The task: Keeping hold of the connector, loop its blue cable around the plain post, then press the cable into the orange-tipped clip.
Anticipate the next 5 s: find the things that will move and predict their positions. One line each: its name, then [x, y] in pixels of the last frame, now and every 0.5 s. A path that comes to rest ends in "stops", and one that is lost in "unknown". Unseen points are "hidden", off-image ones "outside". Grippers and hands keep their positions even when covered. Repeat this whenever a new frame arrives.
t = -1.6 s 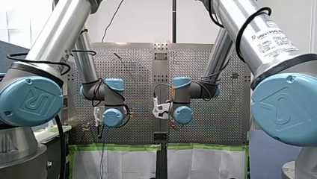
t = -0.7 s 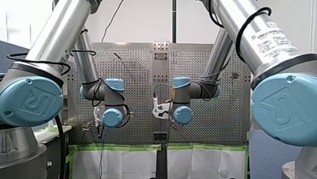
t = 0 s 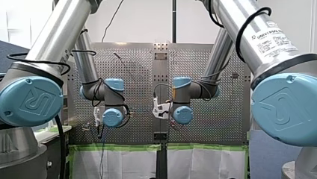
blue cable with connector: [108, 133] [108, 133] [108, 133] [108, 133] [105, 139] [105, 139] [105, 139] [104, 134] [103, 125] [100, 113] [100, 103]
robot's left gripper: [125, 109] [125, 109] [125, 109] [125, 109] [121, 121] [121, 121] [121, 121] [118, 115] [115, 106] [116, 88] [114, 74]
robot's right gripper: [170, 105] [170, 105] [170, 105] [170, 105] [167, 116] [167, 116] [167, 116] [164, 111] [161, 99] [164, 75] [167, 51]

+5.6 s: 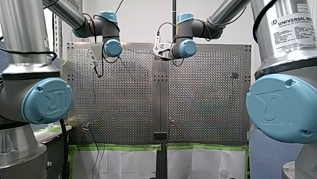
blue cable with connector: [96, 91] [96, 88] [96, 84] [93, 83] [92, 84] [92, 85] [92, 86] [94, 86] [95, 87] stops
robot's left gripper: [109, 49] [109, 39] [110, 37] [107, 38] [106, 45] [106, 51] [103, 53] [104, 58] [105, 61] [106, 64] [108, 67]
robot's right gripper: [164, 55] [162, 46] [162, 41] [161, 41] [161, 45] [160, 49] [160, 53] [163, 54] [167, 59] [167, 75] [163, 87]

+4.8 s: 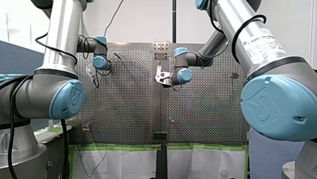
blue cable with connector: [97, 87] [99, 88] [100, 89] [102, 89] [105, 90] [108, 91] [113, 93] [115, 95] stops
robot's right gripper: [165, 83] [161, 92] [160, 99] [160, 114] [161, 130] [165, 145] [176, 164] [179, 171] [182, 177] [185, 176] [185, 163]

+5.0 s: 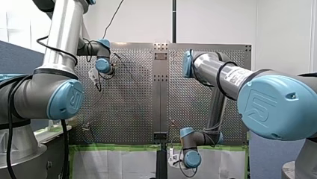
robot's left gripper: [110, 71] [111, 71] [111, 71] [111, 71] [111, 71] [112, 71] [112, 72] [112, 72] [112, 72] [110, 75] [106, 77]
robot's right gripper: [185, 163] [186, 149] [186, 138] [189, 127] [196, 110] [198, 117] [195, 121] [195, 126] stops

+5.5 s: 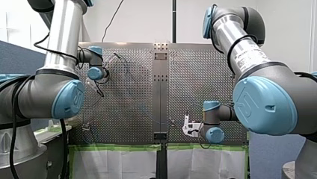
robot's left gripper: [105, 73] [102, 71] [105, 73] [104, 74] [104, 72] [102, 72] [99, 54] [100, 32] [108, 30] [116, 41] [117, 47]

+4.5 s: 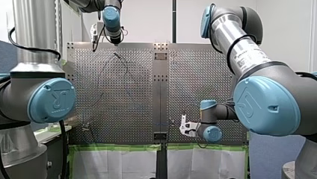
robot's left gripper: [116, 41] [117, 47] [106, 51] [102, 50] [99, 41] [99, 40] [99, 40] [100, 40] [110, 40] [122, 44] [129, 50]

